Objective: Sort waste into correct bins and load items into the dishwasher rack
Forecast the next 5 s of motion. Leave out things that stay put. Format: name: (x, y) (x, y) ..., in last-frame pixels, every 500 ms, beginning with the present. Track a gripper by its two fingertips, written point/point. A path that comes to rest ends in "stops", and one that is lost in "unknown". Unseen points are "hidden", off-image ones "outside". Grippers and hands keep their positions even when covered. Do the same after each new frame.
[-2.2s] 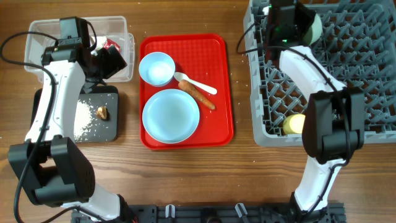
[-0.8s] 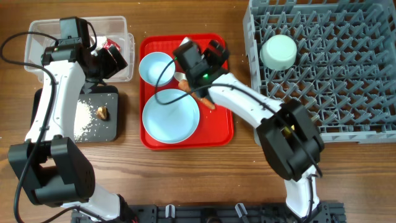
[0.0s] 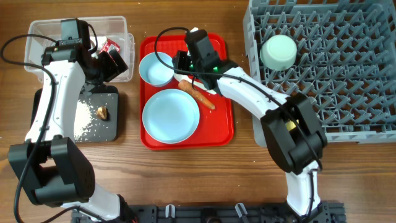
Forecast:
light blue bowl: (157, 69) (155, 72) hidden hidden hidden hidden (312, 81) hidden (318, 78) (315, 78) (308, 77)
robot's right gripper: (173, 60)/(183, 61) (170, 73)/(173, 73) (190, 52)/(190, 52) (348, 73)/(349, 73) (323, 55)/(324, 54) (326, 60)/(326, 60) (311, 63)/(311, 62) (314, 55)/(314, 55) (315, 61)/(315, 61) (307, 62)/(307, 61) (286, 72)/(292, 44)

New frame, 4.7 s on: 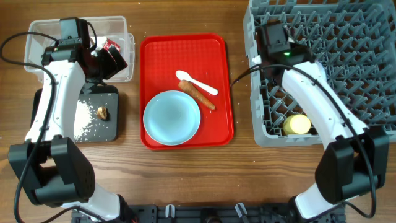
light blue bowl: (314, 77) (304, 77) hidden (305, 83) (298, 84) (280, 84) stops
robot's right gripper: (304, 62)/(304, 59) (280, 72)/(287, 40) (272, 63)/(307, 54) (307, 51)/(331, 61) (285, 65)/(307, 72) (278, 53)/(300, 56) (199, 77)/(219, 72) (183, 90)/(200, 84) (194, 80)/(209, 76) (196, 103)/(208, 102) (188, 115)/(199, 117)

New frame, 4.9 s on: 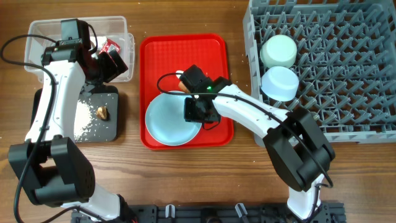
light blue plate: (174, 118) (172, 118) (171, 118) (178, 101) (280, 41) (320, 37) (324, 42) (324, 45) stops
carrot: (196, 94) (196, 94) (196, 94) hidden (196, 94) (196, 94) (196, 94) (196, 94) (196, 94) (196, 94) (165, 89)
robot's left gripper: (99, 86)/(124, 69) (99, 86)/(124, 69) (99, 86)/(124, 69) (99, 86)/(124, 69) (99, 86)/(124, 69) (99, 86)/(124, 69) (99, 86)/(124, 69) (99, 86)/(124, 69) (109, 79)/(132, 62) (179, 90)/(198, 82) (188, 101)/(200, 94)
robot's right gripper: (189, 117)/(199, 118) (196, 114)/(210, 116) (195, 120)/(195, 120) (203, 102)/(203, 102) (320, 49)/(320, 49) (360, 30)/(360, 30) (341, 35)/(377, 33) (242, 39)/(270, 44) (228, 80)/(257, 82) (247, 78)/(280, 81) (249, 85)/(282, 88)

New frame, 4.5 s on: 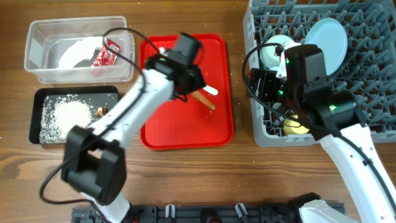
carrot: (196, 94) (165, 89) (134, 84) (103, 79) (87, 104) hidden hidden hidden hidden hidden hidden
white plastic spoon: (196, 82) (196, 82) (196, 82) (196, 82) (196, 82) (196, 82) (195, 85) (187, 92) (199, 84) (289, 97) (337, 119)
robot's left gripper: (179, 90)/(198, 82) (188, 101)/(200, 94) (176, 97)/(182, 93) (95, 82)/(100, 74) (76, 116)/(79, 105) (96, 97)/(121, 78) (113, 97)/(141, 82) stops
robot's right gripper: (247, 78)/(280, 81) (249, 85)/(282, 88) (248, 84)/(281, 87) (248, 83)/(281, 86) (242, 75)/(272, 76) (183, 76)/(205, 70) (191, 86)/(203, 82) (182, 98)/(185, 97) (190, 98)/(191, 98) (310, 88)/(311, 88) (348, 112)/(349, 113)

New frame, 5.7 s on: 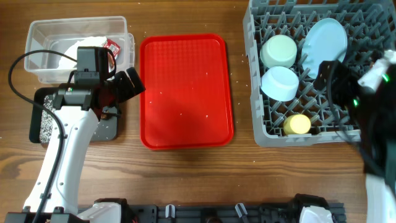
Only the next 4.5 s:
robot's left gripper: (113, 96)/(141, 82) (113, 97)/(141, 82) (113, 96)/(141, 82) (113, 97)/(141, 82) (111, 92)/(139, 79) (110, 115)/(137, 110) (109, 121)/(136, 117) stops
robot's right gripper: (322, 65)/(353, 83) (299, 88)/(334, 87) (273, 114)/(307, 102) (264, 123)/(296, 111) stops

